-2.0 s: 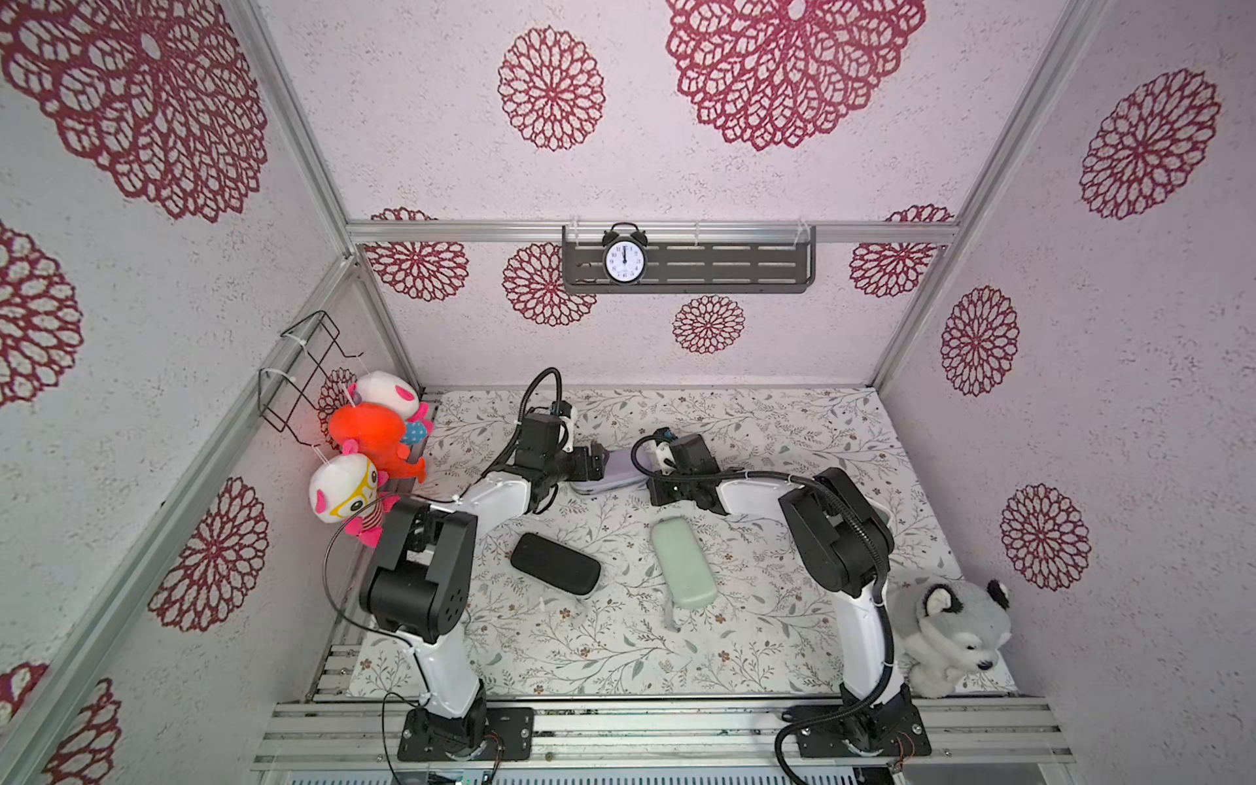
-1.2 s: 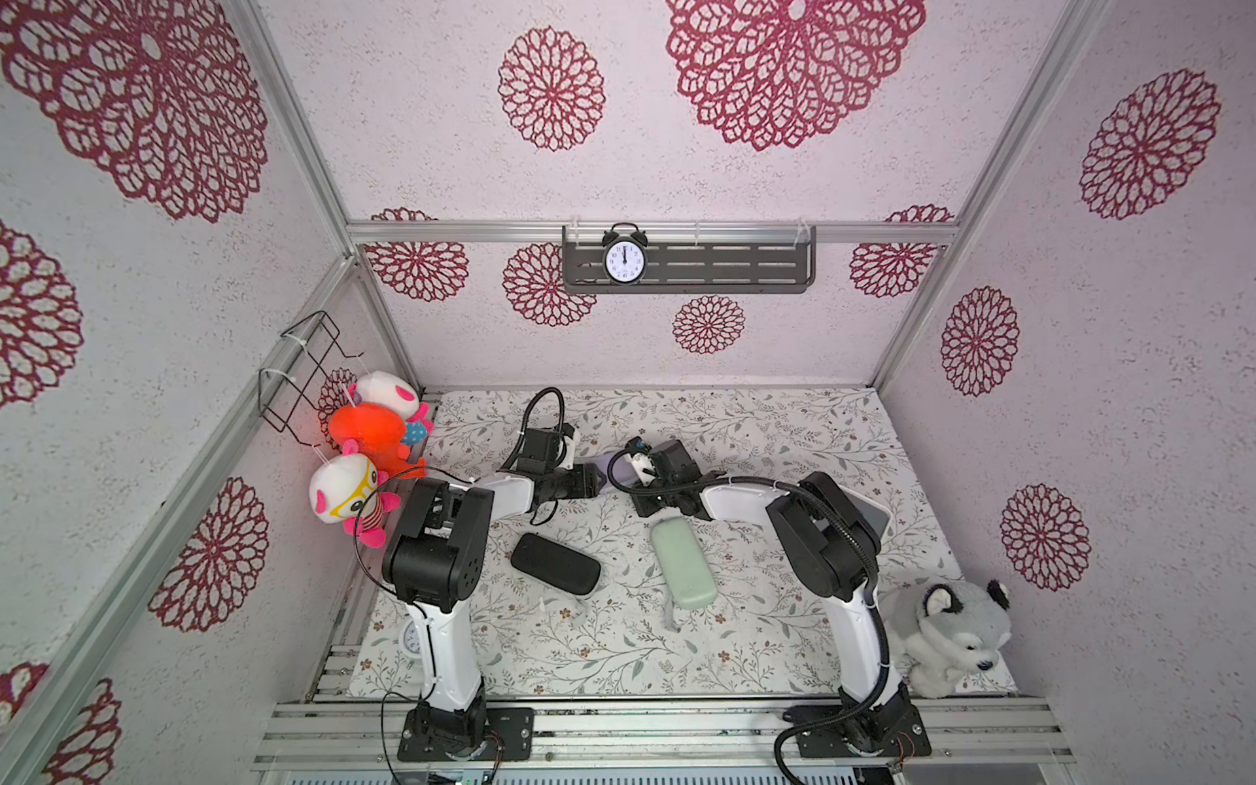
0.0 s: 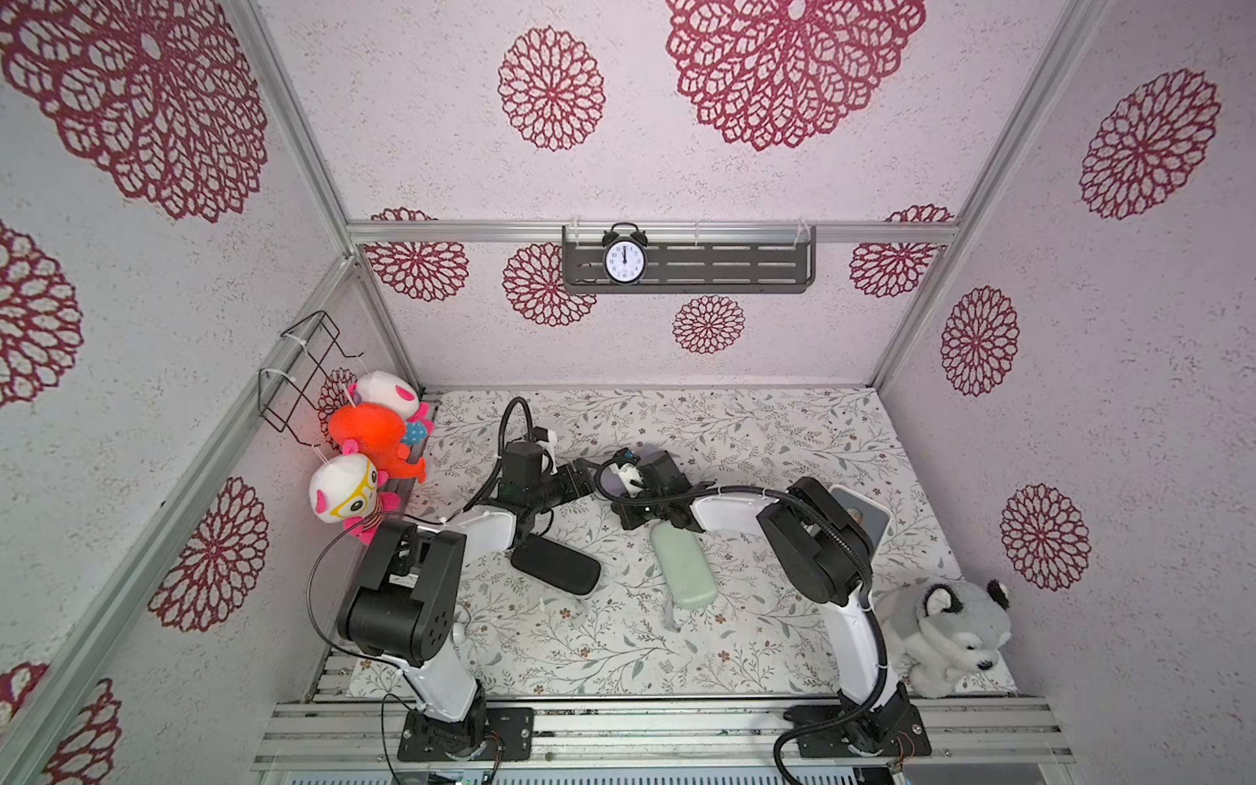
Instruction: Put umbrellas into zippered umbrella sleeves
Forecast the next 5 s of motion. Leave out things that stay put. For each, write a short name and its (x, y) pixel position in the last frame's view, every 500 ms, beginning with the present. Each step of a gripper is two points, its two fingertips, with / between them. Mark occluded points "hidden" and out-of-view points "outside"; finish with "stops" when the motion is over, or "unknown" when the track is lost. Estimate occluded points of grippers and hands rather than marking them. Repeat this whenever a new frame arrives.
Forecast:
lavender umbrella sleeve: (630, 467) (650, 447) (652, 449) (652, 453) (654, 455) (657, 457) stops
robot's left gripper: (572, 480)/(600, 469) (613, 447)/(644, 447) (637, 463)/(656, 463) (637, 467)/(652, 465) (629, 473)/(650, 467) (630, 476)/(644, 472) (624, 481)/(640, 474) (623, 505)/(647, 496) (633, 444)/(663, 441) (642, 460)/(663, 456) (647, 459)/(660, 455)
robot's right gripper: (616, 505)/(617, 504) (663, 482)/(664, 481) (664, 486)/(665, 486) (652, 497)/(653, 497) (645, 498)/(646, 498) (640, 503)/(641, 502) (632, 502)/(634, 502) (659, 504)/(660, 503) (679, 497)/(681, 496) (677, 502)/(679, 501) (667, 504)/(668, 503)

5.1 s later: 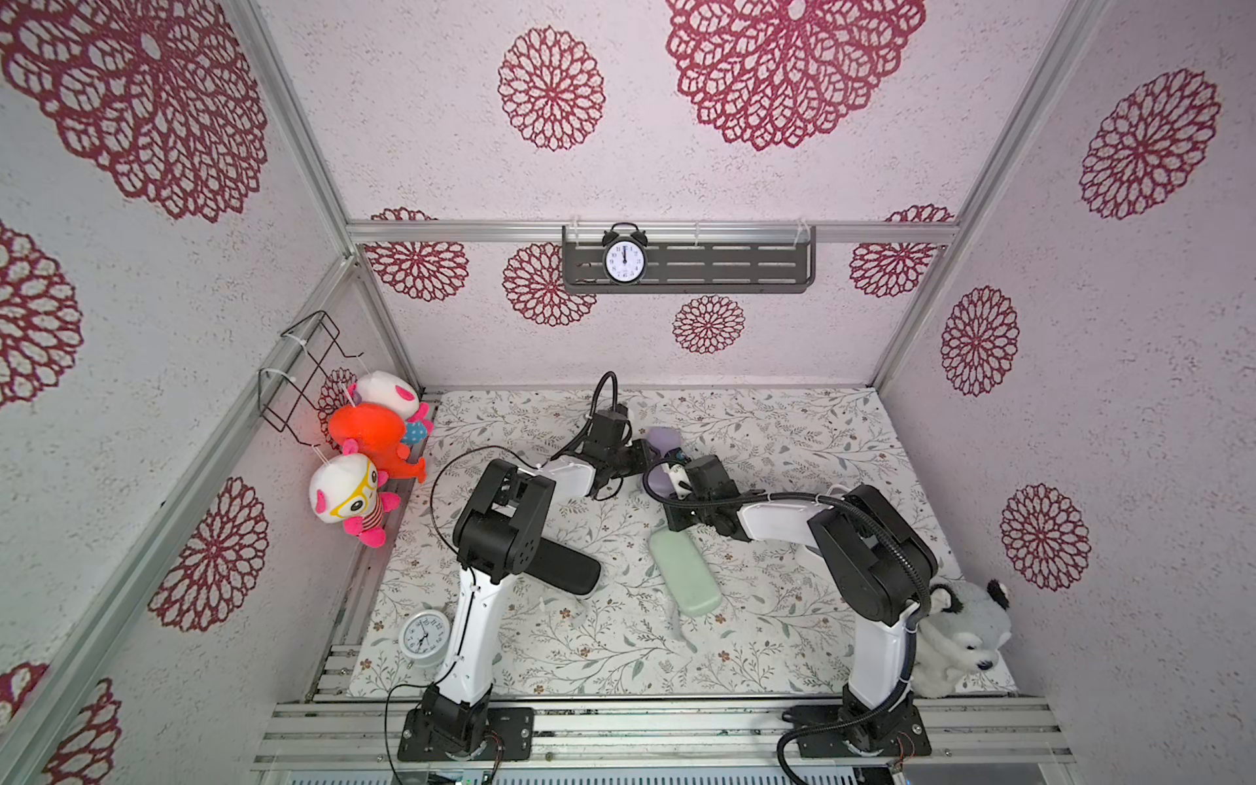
robot's left gripper: (648, 458)/(659, 455) (641, 471)/(653, 467) (641, 468)/(662, 466) (675, 468)/(684, 468) (680, 465)/(685, 465) (677, 464)/(681, 463) (675, 461)/(676, 461) (674, 459)/(691, 455) (678, 448)/(696, 447) (682, 453)/(688, 452) (682, 454)/(686, 452)
robot's right gripper: (665, 505)/(666, 504) (681, 506)/(683, 506) (696, 493)/(698, 493) (695, 499)/(696, 499) (694, 507)/(696, 507) (678, 519)/(680, 519) (667, 516)/(668, 515) (681, 511)/(682, 510) (706, 490)/(707, 490) (698, 502)/(700, 502) (683, 509)/(684, 508)

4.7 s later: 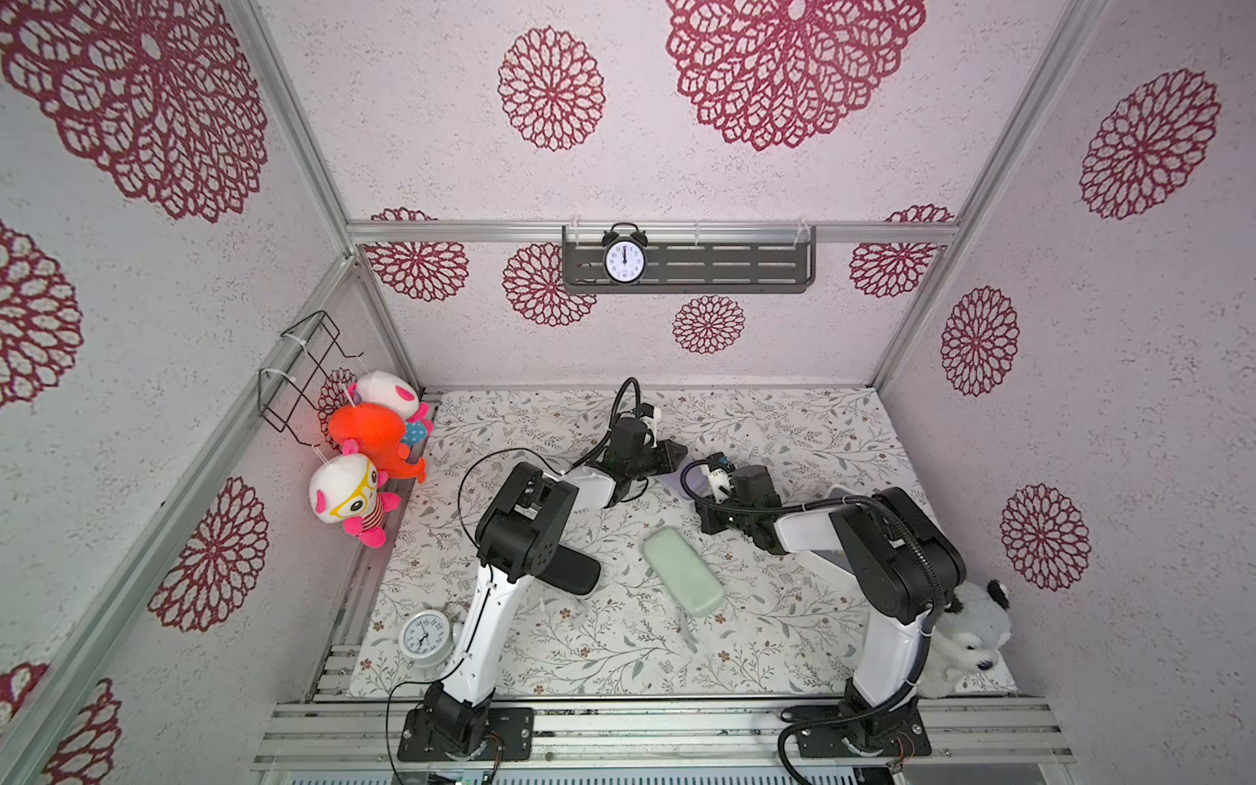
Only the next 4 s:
robot's left gripper: (682, 453)/(687, 452) (681, 454)/(685, 453) (677, 457)/(678, 457) (665, 482)/(683, 477) (636, 423)/(668, 420) (645, 455)/(665, 452) (607, 464)/(645, 457) (415, 503)/(467, 483) (427, 511)/(474, 495)
robot's right gripper: (694, 505)/(695, 504) (672, 503)/(674, 503) (666, 498)/(667, 497) (694, 495)/(695, 494) (717, 477)/(718, 477) (713, 477)/(715, 476) (702, 482)/(742, 478) (781, 478)/(833, 478) (811, 499)/(862, 505)

